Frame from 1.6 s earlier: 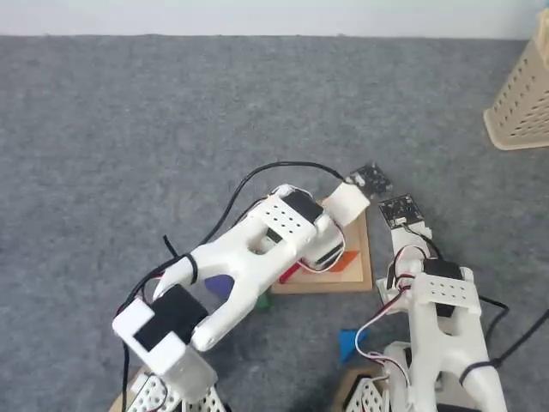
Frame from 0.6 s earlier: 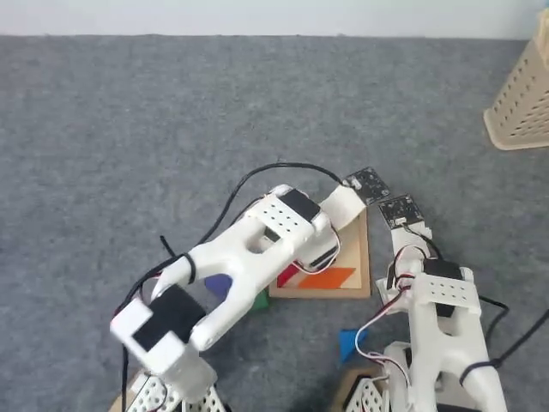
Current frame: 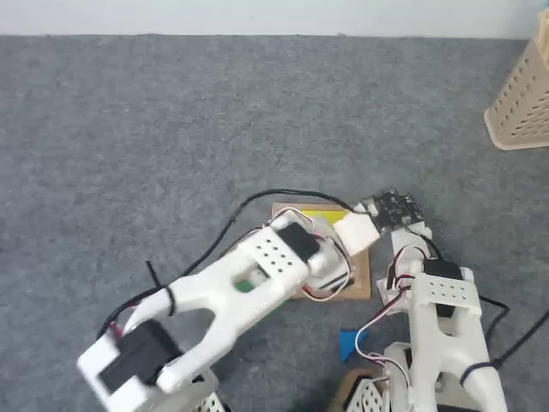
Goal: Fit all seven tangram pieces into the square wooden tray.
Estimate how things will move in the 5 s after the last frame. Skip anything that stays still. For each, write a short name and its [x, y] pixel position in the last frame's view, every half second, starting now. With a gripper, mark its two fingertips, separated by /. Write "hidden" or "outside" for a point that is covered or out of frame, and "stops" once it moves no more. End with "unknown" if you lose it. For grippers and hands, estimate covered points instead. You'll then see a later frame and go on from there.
square wooden tray: [320, 251] [320, 251] [320, 251] [320, 251] [320, 251] [320, 251] [320, 251] [320, 251] [312, 249] [303, 249] [294, 249]
orange parallelogram: [324, 277] [323, 277] [322, 277] [321, 276] [311, 276] [310, 276] [310, 275] [310, 275] [299, 273] [287, 271] [274, 272]
large red triangle: hidden hidden hidden [293, 249] [293, 249] hidden hidden hidden [283, 245] [277, 243] [269, 240]
green square: [250, 294] [250, 294] [250, 294] [250, 294] [250, 294] [250, 294] [250, 294] [250, 294] [242, 296] [233, 297] [228, 299]
left gripper: [327, 270]/[334, 280] [327, 269]/[334, 279] [327, 268]/[334, 278] [328, 267]/[335, 276] [323, 261]/[329, 270] [314, 258]/[320, 268] [315, 256]/[322, 266] [320, 256]/[327, 265] [317, 256]/[324, 266] [311, 259]/[317, 269] [300, 260]/[305, 269]

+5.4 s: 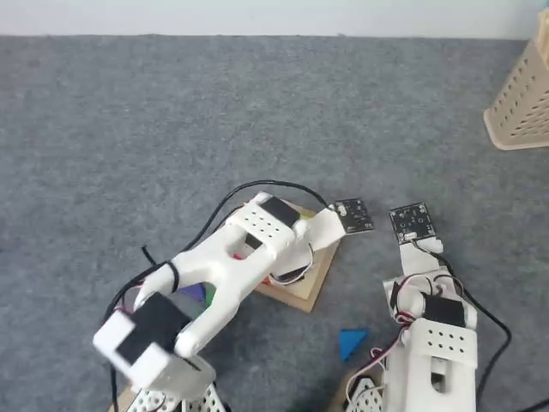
square wooden tray: [283, 251] [283, 251] [283, 251] [287, 249] [306, 241] [323, 227] stops
orange parallelogram: [261, 270] [261, 270] [261, 270] [266, 270] [293, 266] [314, 251] stops
large red triangle: [259, 237] [259, 237] [259, 237] [262, 237] [280, 236] [297, 224] stops
large yellow triangle: [295, 225] [295, 225] [295, 225] [297, 224] [307, 214] [322, 200] stops
left gripper: [280, 262]/[285, 272] [230, 232]/[240, 237] [158, 218]/[172, 218] [159, 219]/[173, 219] [165, 221]/[180, 222] [165, 222]/[180, 224] [160, 227]/[178, 232] [182, 245]/[202, 256] [198, 254]/[219, 269] [200, 252]/[219, 266] [199, 247]/[213, 259]
right gripper: [400, 300]/[410, 299] [385, 290]/[396, 288] [333, 260]/[343, 257] [318, 241]/[329, 239] [343, 223]/[353, 222] [357, 209]/[367, 208] [348, 216]/[358, 213] [388, 259]/[398, 257] [416, 288]/[426, 287] stops

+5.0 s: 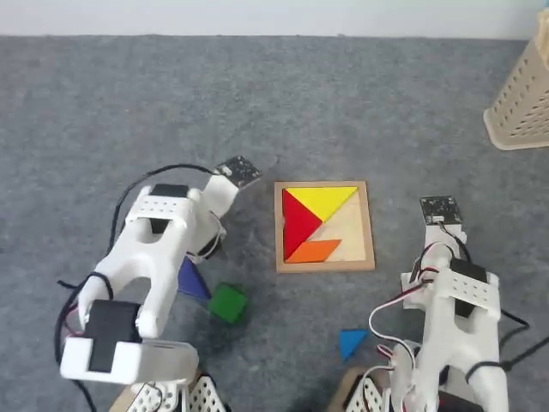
small brown triangle: hidden hidden hidden hidden hidden [339, 233] hidden [346, 237] [349, 233] [354, 224] [361, 213]
left gripper: [199, 247]/[213, 259] [257, 216]/[269, 228] [313, 221]/[323, 235] [326, 230]/[334, 245] [325, 229]/[332, 243] [321, 226]/[329, 237] [331, 242]/[337, 253] [336, 238]/[342, 248] [337, 229]/[344, 239] [342, 224]/[349, 234] [345, 220]/[351, 230]

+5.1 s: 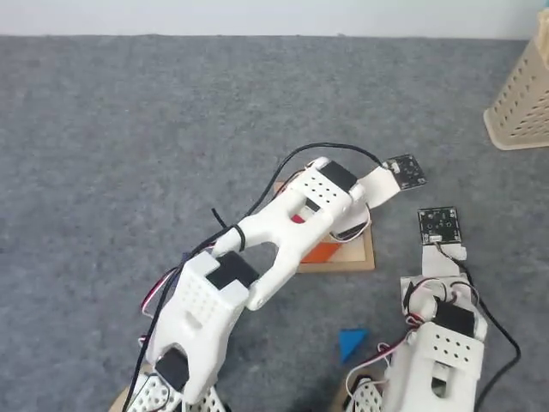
square wooden tray: [323, 227] [323, 227] [323, 227] [323, 227] [323, 227] [323, 227] [323, 227] [323, 227] [323, 227] [321, 227] [311, 229]
large red triangle: [297, 224] [297, 224] [297, 224] [297, 224] [297, 224] [297, 224] [297, 224] [297, 224] [297, 224] [295, 226] [285, 229]
large yellow triangle: hidden [322, 200] [322, 200] [322, 200] [322, 200] [322, 200] [322, 200] [320, 200] [320, 200] [317, 201] [306, 202]
left gripper: [346, 219]/[352, 229] [310, 194]/[318, 203] [240, 167]/[251, 170] [159, 212]/[170, 211] [111, 241]/[123, 238] [115, 248]/[127, 245] [119, 254]/[131, 251] stops
right gripper: [414, 300]/[425, 299] [414, 300]/[425, 299] [416, 298]/[426, 297] [381, 232]/[391, 229] [360, 193]/[370, 190] [360, 195]/[370, 192] [360, 197]/[371, 194] [341, 203]/[352, 200] [347, 187]/[357, 185] [371, 198]/[381, 196] [358, 203]/[369, 201]

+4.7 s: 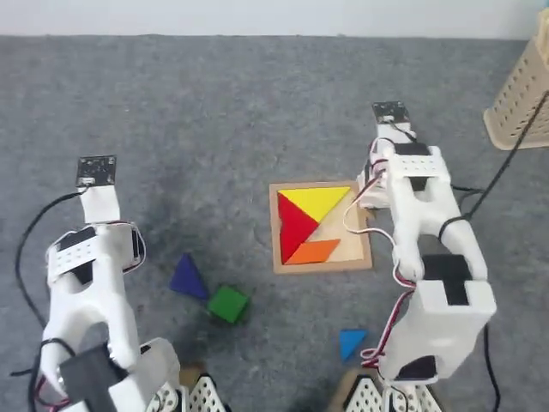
square wooden tray: [319, 227] [305, 230] stops
orange parallelogram: [312, 251] [299, 256] stops
large red triangle: [293, 227] [279, 231] stops
large yellow triangle: [316, 201] [300, 203] stops
small brown triangle: [361, 210] [347, 209] [342, 210] [337, 211] [331, 212] [319, 222] [317, 228] [316, 230] [315, 232] stops
right gripper: [368, 203]/[378, 201] [352, 203]/[362, 201] [343, 203]/[353, 201] [334, 204]/[344, 201] [325, 204]/[335, 202] [308, 214]/[318, 211] [316, 210]/[325, 207] [313, 213]/[322, 210] [306, 219]/[316, 216] [303, 224]/[312, 221] [311, 227]/[320, 223]

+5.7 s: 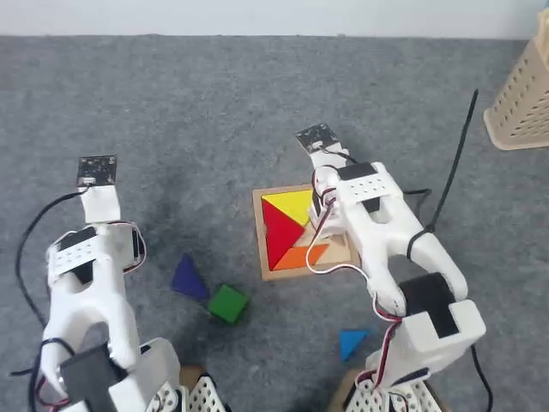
square wooden tray: [305, 230] [305, 237] [305, 241] [305, 241] [305, 241] [305, 241] [305, 242] [303, 244] [301, 244] stops
orange parallelogram: [300, 257] [298, 264] [297, 268] [297, 268] [297, 268] [297, 268] [296, 269] [293, 270] [291, 271] stops
large red triangle: [279, 231] [279, 237] [280, 240] [280, 240] [280, 240] [280, 240] [279, 241] [276, 242] [274, 242] stops
large yellow triangle: [300, 203] [303, 210] [305, 215] [305, 215] [305, 215] [305, 215] [304, 215] [301, 217] [300, 218] stops
small brown triangle: [311, 236] [309, 243] [308, 248] [308, 249] [308, 249] [307, 250] [306, 251] [305, 253] [303, 254] stops
right gripper: [323, 230]/[332, 226] [312, 242]/[320, 236] [308, 242]/[315, 236] [311, 235]/[320, 230] [315, 245]/[323, 239] [316, 248]/[322, 241] [311, 247]/[316, 239] [302, 242]/[307, 234] [298, 243]/[303, 236] [293, 245]/[300, 238] [289, 246]/[296, 239]

